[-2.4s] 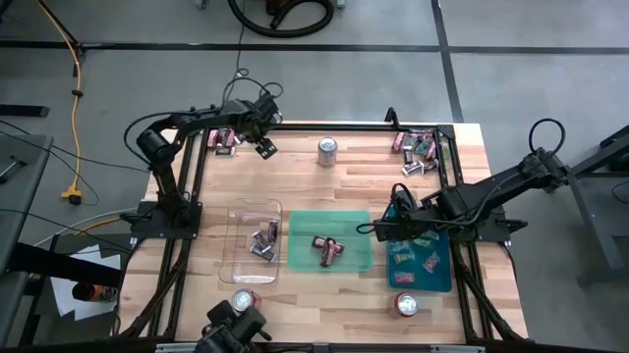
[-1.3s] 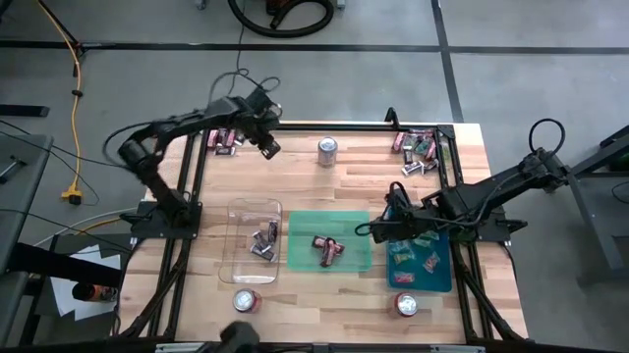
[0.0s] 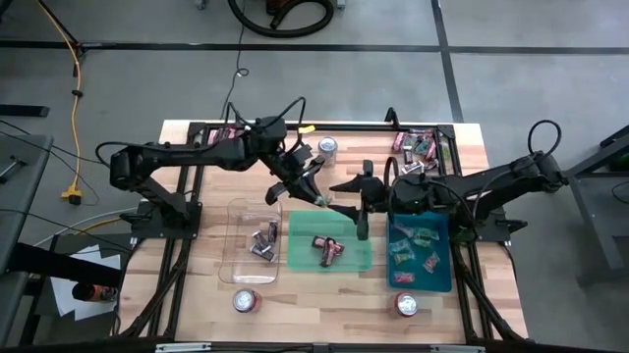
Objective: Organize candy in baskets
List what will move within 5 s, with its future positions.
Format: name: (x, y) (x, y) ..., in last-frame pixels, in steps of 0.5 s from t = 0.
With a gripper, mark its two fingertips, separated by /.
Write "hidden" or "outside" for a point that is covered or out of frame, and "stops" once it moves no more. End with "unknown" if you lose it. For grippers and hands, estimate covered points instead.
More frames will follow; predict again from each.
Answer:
green wrapped candy: (320, 201) (325, 199) (342, 199) (379, 227) (402, 250) (410, 257) (414, 262) stops
robot's left gripper: (322, 205)/(322, 205) (327, 201)/(327, 201) (330, 183)/(325, 189) (309, 168)/(306, 177) (314, 177)/(311, 184) (308, 143)/(307, 150) (286, 119)/(284, 128) (272, 115)/(272, 125) (275, 117)/(275, 126) (272, 106)/(276, 112) (266, 89)/(270, 95)
robot's right gripper: (328, 204)/(330, 188) (329, 205)/(329, 198) (341, 196)/(341, 196) (391, 226)/(391, 226) (427, 273)/(427, 273) (424, 270)/(424, 270) (419, 275)/(422, 266) (389, 236)/(398, 226) (406, 146)/(422, 149) (411, 145)/(426, 148) (414, 148)/(427, 152)

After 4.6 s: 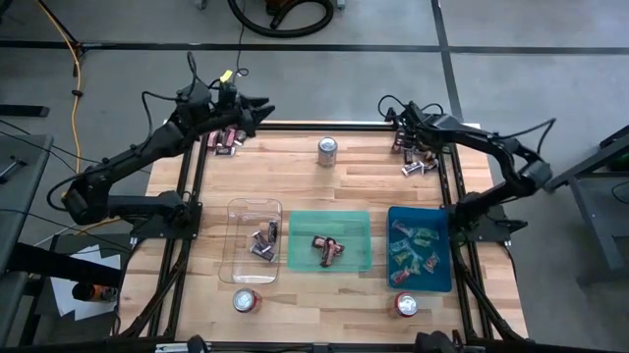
teal wrapped candy: hidden hidden hidden hidden hidden (352, 146) (337, 188) (370, 231) hidden hidden hidden
robot's left gripper: (269, 101)/(274, 107) (267, 89)/(271, 95) (265, 87)/(269, 92) (259, 80)/(263, 86) (264, 85)/(267, 92) (305, 146)/(303, 159) (317, 175)/(317, 192) (300, 145)/(303, 163) (294, 136)/(299, 151) stops
robot's right gripper: (413, 144)/(428, 147) (415, 148)/(428, 153) (421, 147)/(426, 149) (422, 147)/(422, 147) (391, 119)/(391, 119) (350, 160)/(350, 160) (343, 193)/(343, 193) (371, 232)/(371, 232) (424, 270)/(424, 270) (434, 279)/(434, 279) (432, 277)/(432, 276)

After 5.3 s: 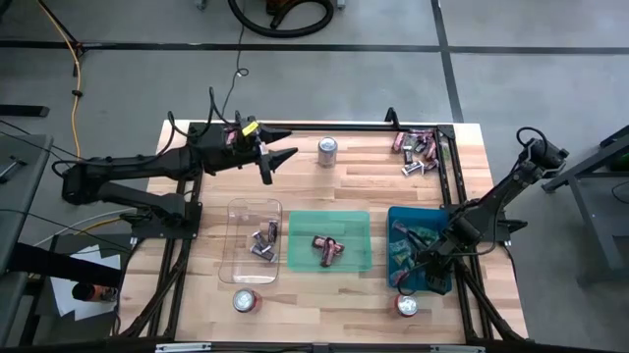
blue wrapped candy: (418, 134) (418, 134) hidden hidden hidden hidden hidden hidden hidden hidden (403, 235)
robot's left gripper: (292, 133)/(297, 148) (274, 117)/(280, 128) (273, 112)/(279, 123) stops
robot's right gripper: (430, 288)/(432, 280) (392, 262)/(396, 253) (403, 139)/(418, 139) (405, 138)/(418, 141) (412, 140)/(419, 142) (410, 141)/(415, 143) (407, 140)/(418, 144) (412, 144)/(413, 144) (417, 120)/(417, 120) (376, 151)/(376, 151) (397, 231)/(397, 231)

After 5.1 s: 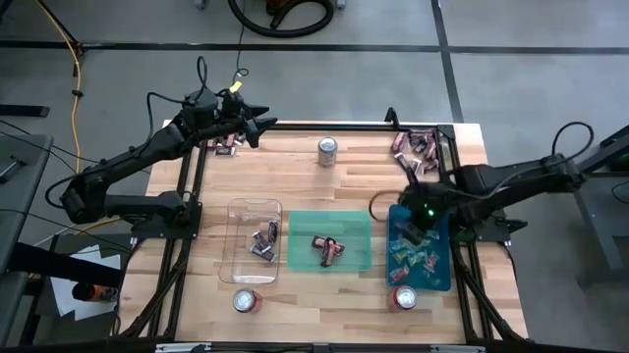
robot's right gripper: (405, 236)/(405, 236) (419, 233)/(419, 233) (415, 219)/(415, 219) (414, 217)/(416, 217) (397, 220)/(409, 219) (397, 142)/(410, 143) (422, 134)/(434, 137) (426, 130)/(435, 138) (435, 149)/(449, 151) (479, 163)/(486, 171) (487, 145)/(493, 153)

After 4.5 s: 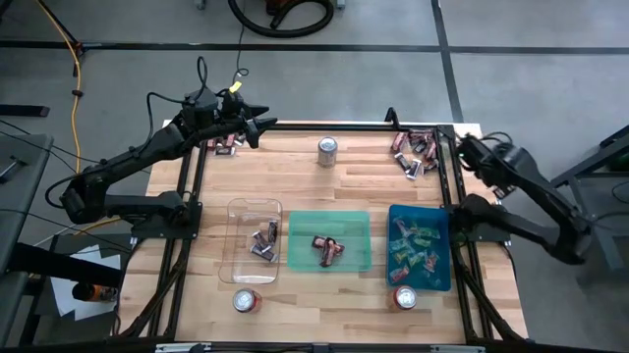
robot's left gripper: (269, 109)/(276, 119) (269, 109)/(276, 119) (269, 110)/(276, 119) (266, 107)/(275, 116) (266, 106)/(274, 115) (266, 106)/(274, 114) (264, 105)/(273, 113) (255, 98)/(265, 104) stops
robot's right gripper: (479, 163)/(486, 171) (487, 145)/(493, 153) (531, 115)/(537, 123) (489, 127)/(494, 134) (455, 138)/(460, 142) (467, 126)/(473, 130) (461, 161)/(466, 166) (447, 148)/(449, 155) (447, 150)/(450, 156) (445, 153)/(448, 158) (449, 155)/(449, 155)

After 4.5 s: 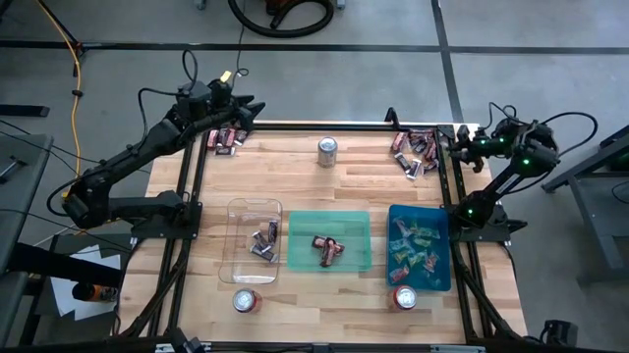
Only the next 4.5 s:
lime green wrapped candy: hidden hidden hidden hidden (569, 87) (542, 62) (522, 56) (515, 26) (432, 45) (389, 141)
robot's left gripper: (254, 98)/(264, 104) (253, 100)/(263, 106) (253, 99)/(263, 105) (253, 98)/(263, 104) (255, 99)/(265, 105) (260, 103)/(268, 110) (267, 107)/(274, 114) stops
robot's right gripper: (445, 153)/(448, 158) (449, 155)/(449, 155) (486, 117)/(486, 117) (543, 118)/(543, 118) (569, 99)/(569, 99) (530, 59)/(530, 59) (529, 55)/(529, 55) (520, 22)/(520, 22) (418, 28)/(418, 28) (393, 151)/(393, 151)

